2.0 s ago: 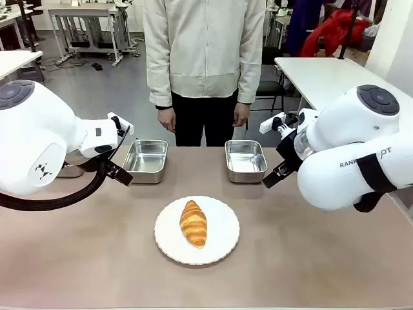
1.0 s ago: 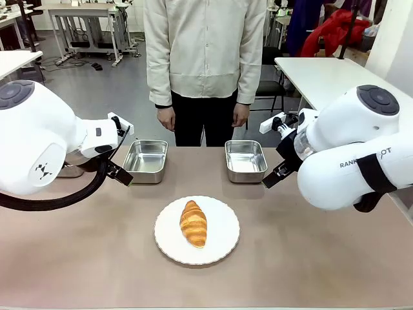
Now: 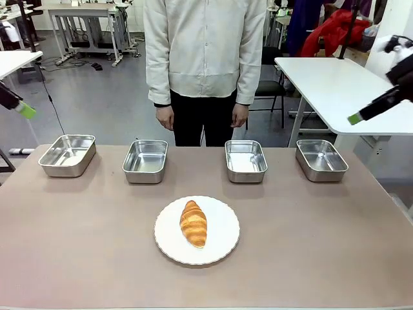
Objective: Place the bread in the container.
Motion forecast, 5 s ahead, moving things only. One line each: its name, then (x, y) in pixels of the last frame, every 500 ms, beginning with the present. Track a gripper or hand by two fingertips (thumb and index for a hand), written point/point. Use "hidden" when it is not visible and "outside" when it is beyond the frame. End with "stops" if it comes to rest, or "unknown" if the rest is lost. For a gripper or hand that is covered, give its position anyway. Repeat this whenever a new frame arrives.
robot's left gripper: (36, 119)/(27, 106) (30, 118)/(22, 105) (20, 105)/(11, 92) outside outside outside outside stops
robot's right gripper: (371, 109)/(352, 120) (376, 111)/(358, 121) (387, 102)/(369, 112) outside/(402, 101) outside stops

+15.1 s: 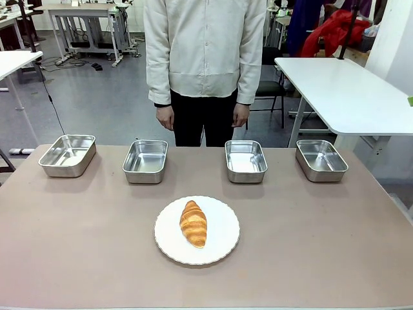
hand on the left: (172, 127)/(172, 130) (172, 127)/(172, 131) (167, 128)/(166, 133) (157, 131)/(152, 136) (156, 133)/(150, 138) (157, 134)/(150, 139) (156, 133)/(150, 139) stops
hand on the right: (234, 123)/(232, 127) (234, 123)/(232, 127) (235, 123)/(233, 126) (240, 121)/(237, 125) (251, 122)/(247, 126) (258, 124)/(255, 128) (246, 123)/(243, 127) (234, 123)/(232, 126) stops
robot's left gripper: outside outside outside outside outside outside outside outside (52, 64)/(31, 61) (141, 114)/(109, 112) (158, 143)/(126, 138)

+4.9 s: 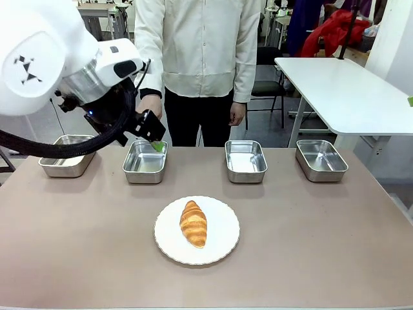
golden croissant: (194, 224) (194, 224) (194, 224) (194, 224) (194, 224) (194, 224) (195, 224) (197, 224) (198, 221) (183, 177) (169, 161)
robot's left gripper: (159, 149)/(127, 143) (158, 135)/(126, 131) (190, 176)/(153, 173) (211, 209)/(175, 208) (213, 223)/(177, 222) (210, 226)/(177, 225) (212, 229)/(182, 229) (205, 231)/(189, 230) (205, 230)/(190, 229) (198, 188)/(184, 189) (165, 148)/(152, 148)

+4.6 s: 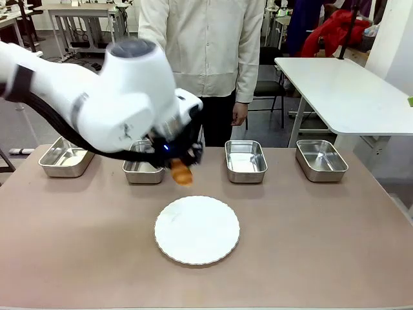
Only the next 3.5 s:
golden croissant: (179, 167) (166, 160) (154, 153) (152, 155) (152, 159) (153, 163) stops
robot's left gripper: (191, 175)/(177, 176) (160, 146)/(148, 145) (161, 156)/(150, 155) (160, 156)/(142, 155) (162, 151)/(138, 149) (163, 152)/(138, 150) (158, 141)/(132, 139) (130, 144)/(102, 144)

